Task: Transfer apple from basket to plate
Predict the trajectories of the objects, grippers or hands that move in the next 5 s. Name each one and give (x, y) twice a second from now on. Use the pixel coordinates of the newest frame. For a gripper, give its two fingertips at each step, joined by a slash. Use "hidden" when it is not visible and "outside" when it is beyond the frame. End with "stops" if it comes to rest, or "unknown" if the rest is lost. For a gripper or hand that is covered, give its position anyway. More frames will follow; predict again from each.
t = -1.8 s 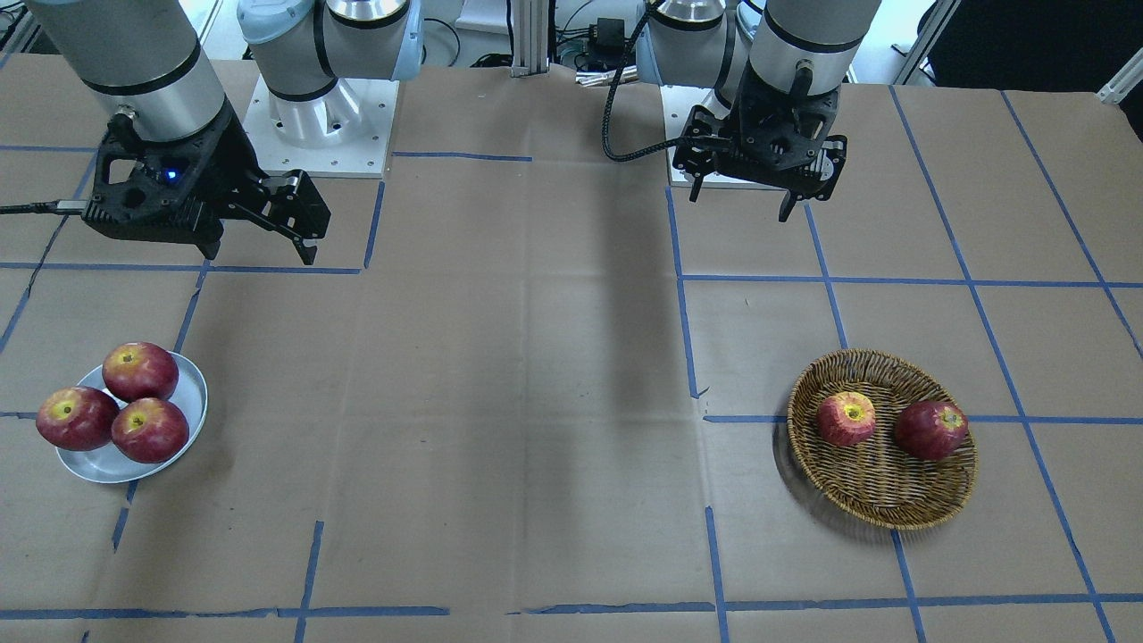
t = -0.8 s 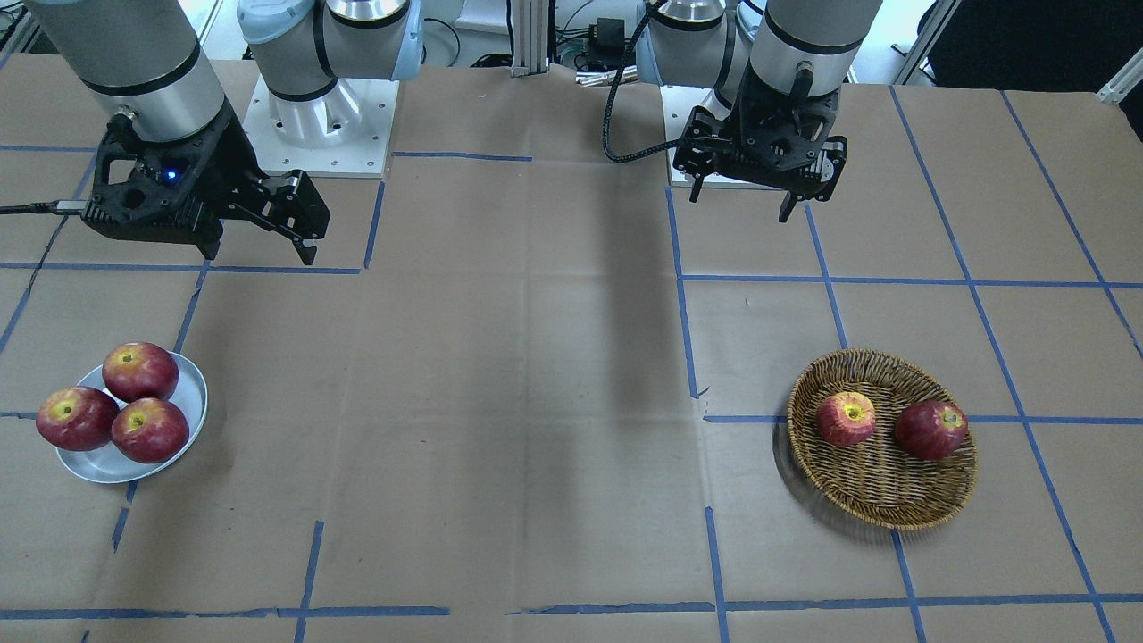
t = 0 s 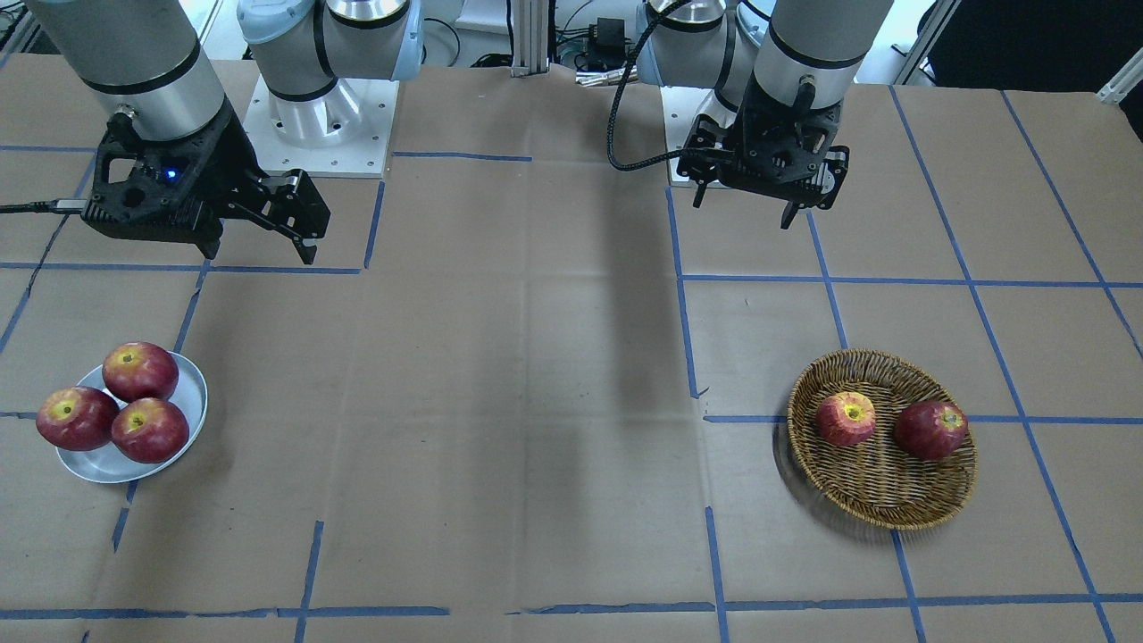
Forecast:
red-yellow apple: (847, 420) (847, 420) (847, 420) (847, 420) (847, 420) (847, 420) (847, 420) (847, 420) (851, 417) (749, 419) (617, 424)
robot's left gripper: (782, 225)/(703, 206) (843, 273)/(769, 244) (876, 374)/(810, 331) (896, 441)/(835, 393) (885, 440)/(829, 395) (873, 439)/(820, 394) (867, 442)/(815, 398) (863, 442)/(818, 403) (868, 435)/(833, 409) (779, 423)/(738, 405) (600, 429)/(561, 415)

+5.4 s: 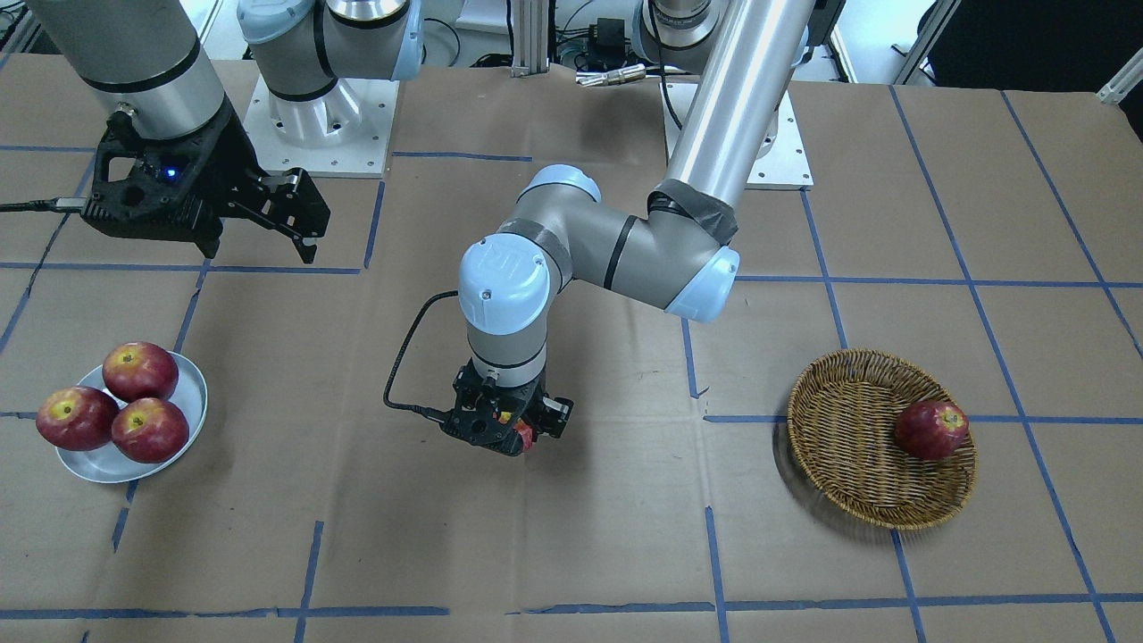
robot's left gripper: (536, 435)/(499, 422) (536, 431)/(499, 419) (540, 427)/(505, 415) (543, 426)/(506, 413) (596, 401)/(529, 380) (707, 298)/(626, 280) (766, 248)/(680, 232) (798, 247)/(714, 234) stops
robot's right gripper: (308, 256)/(221, 251) (309, 256)/(221, 251) (309, 256)/(221, 251) (309, 256)/(221, 251) (309, 256)/(221, 252) (309, 256)/(221, 252) (327, 268)/(239, 263) (487, 346)/(400, 343) (511, 364)/(429, 362) (555, 396)/(482, 395) (551, 412)/(484, 412)

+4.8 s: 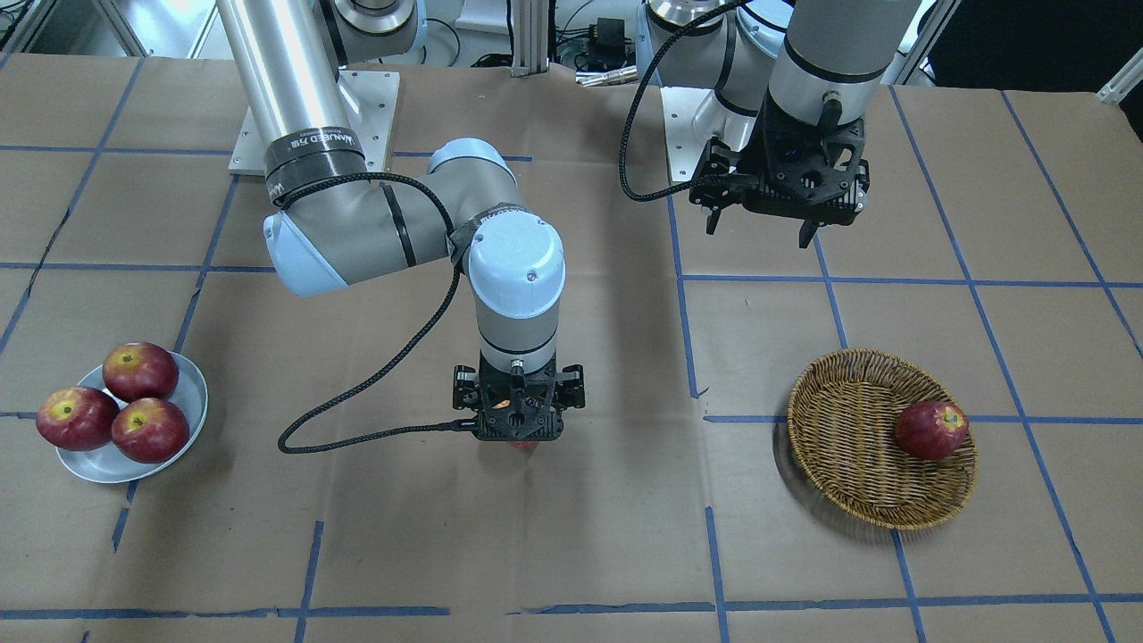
red-yellow apple: (520, 420) hidden hidden hidden hidden (195, 415) (150, 406) (105, 398) (90, 393) (94, 390) (97, 386)
robot's right gripper: (554, 409)/(485, 409) (548, 416)/(484, 416) (547, 420)/(487, 420) (532, 430)/(490, 429) (417, 427)/(366, 425) (211, 412)/(155, 414) (111, 391)/(59, 397) (125, 397)/(76, 403) (130, 395)/(69, 402) (106, 389)/(24, 397) (109, 340)/(22, 344)

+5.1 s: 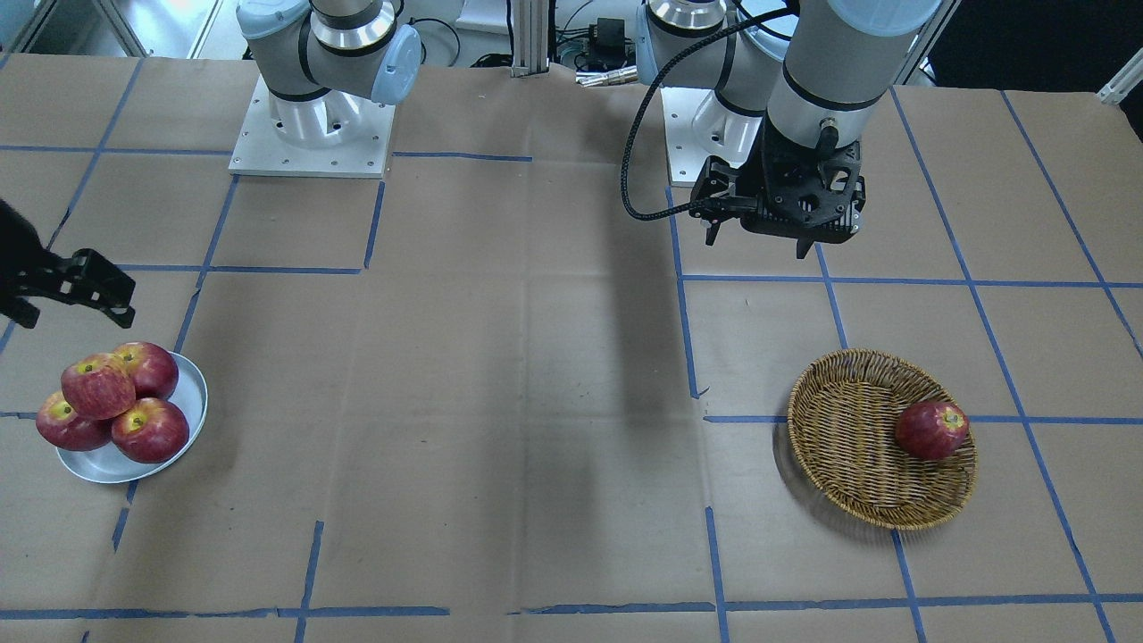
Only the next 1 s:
robot's right gripper: (128, 324)/(40, 325) (248, 257)/(159, 252) (296, 235)/(208, 227)

